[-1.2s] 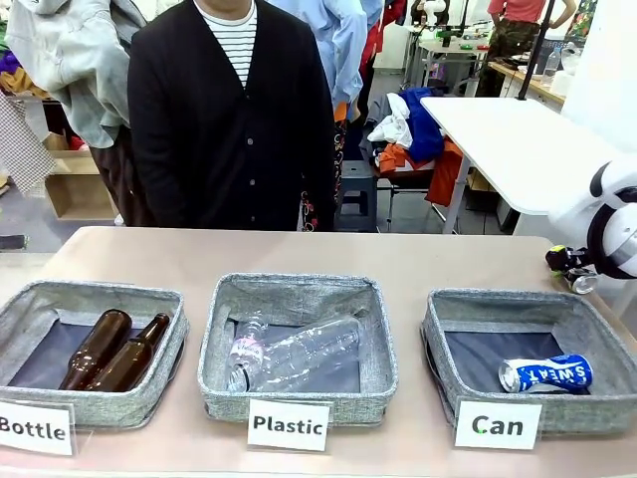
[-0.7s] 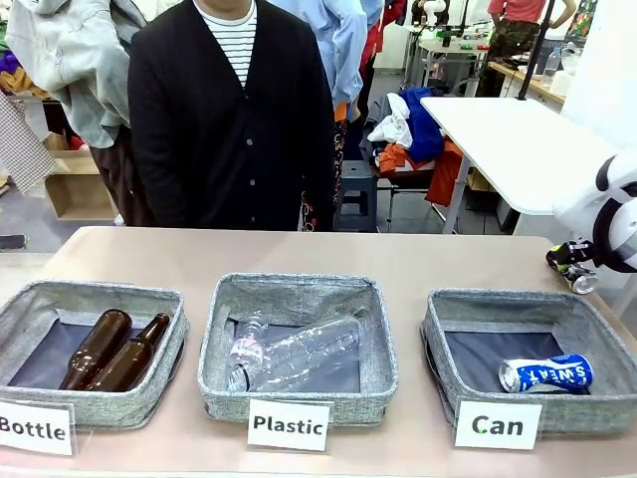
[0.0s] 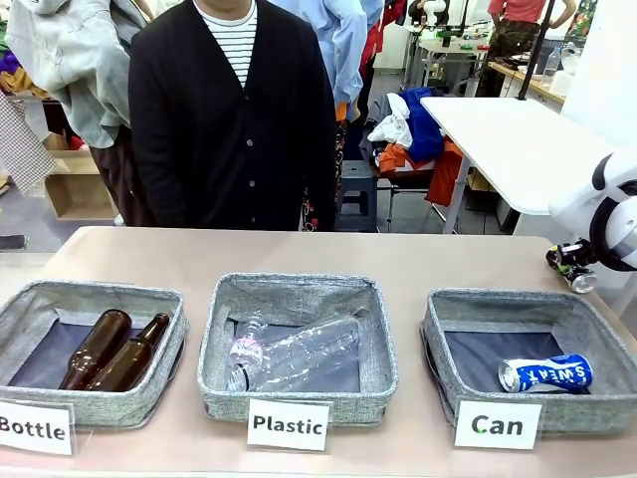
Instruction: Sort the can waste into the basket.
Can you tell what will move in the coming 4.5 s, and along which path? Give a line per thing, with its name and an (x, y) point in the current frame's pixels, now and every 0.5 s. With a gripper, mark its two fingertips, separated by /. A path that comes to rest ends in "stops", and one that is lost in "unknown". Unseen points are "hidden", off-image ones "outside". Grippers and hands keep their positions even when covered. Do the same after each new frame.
crushed black and yellow can: (571, 269) (568, 267) (580, 237) (569, 239) (560, 273) (535, 308) (494, 339) (479, 353) (485, 353) (487, 353)
blue Pocari Sweat can: (545, 374) (545, 374) (545, 374) (545, 374) (545, 374) (549, 377) (557, 383) stops
robot's right gripper: (575, 267)/(562, 268) (573, 267)/(559, 268) (584, 235)/(571, 238) (568, 235)/(563, 243) (550, 280)/(555, 293) (552, 271)/(569, 307) (555, 274)/(570, 308) (562, 273)/(571, 304) (547, 260)/(540, 239) (520, 240)/(522, 189)

